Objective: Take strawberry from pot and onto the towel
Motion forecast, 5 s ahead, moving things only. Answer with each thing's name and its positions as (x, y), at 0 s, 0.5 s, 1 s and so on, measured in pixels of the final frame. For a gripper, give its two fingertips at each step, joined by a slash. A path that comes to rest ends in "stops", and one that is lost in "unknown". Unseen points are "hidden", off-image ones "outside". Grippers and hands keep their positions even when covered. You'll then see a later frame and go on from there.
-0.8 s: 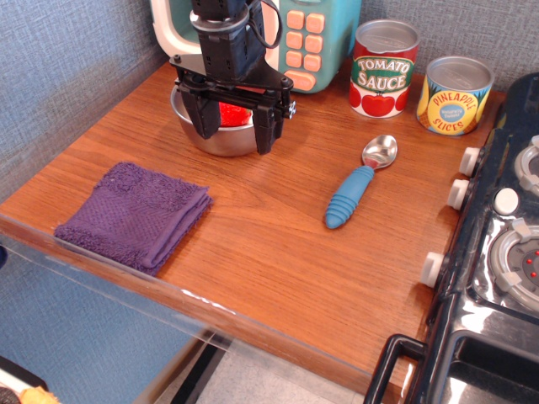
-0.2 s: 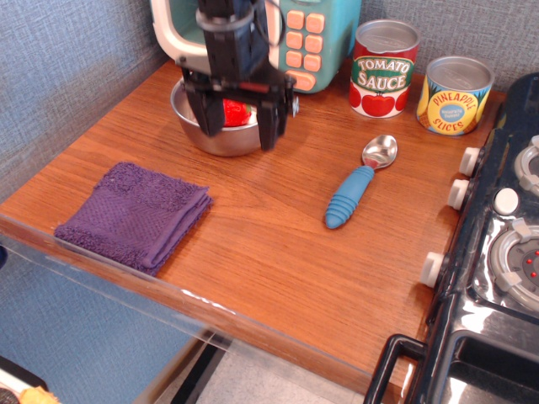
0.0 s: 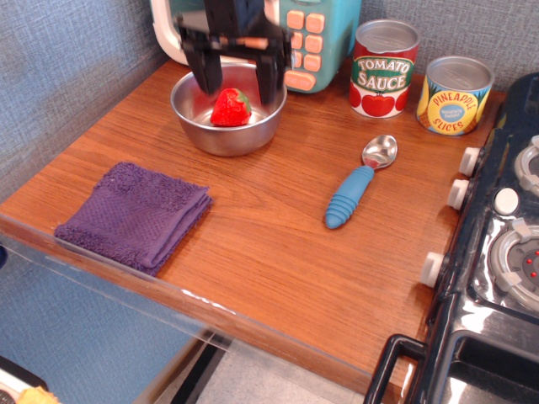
red strawberry: (231, 109) (231, 109) (232, 110) (234, 111) (239, 94) (208, 93) (158, 125) (141, 167) (131, 180) (129, 191) (132, 199)
black robot gripper: (210, 93)/(267, 104) (213, 78)/(266, 87) (213, 97)/(263, 106) (214, 110)/(259, 118) (218, 92)/(263, 100) (187, 90)/(236, 99) (136, 123)/(188, 133) (122, 167)/(171, 178) (110, 180)/(160, 190) (104, 176)/(160, 185) (123, 144)/(183, 153)

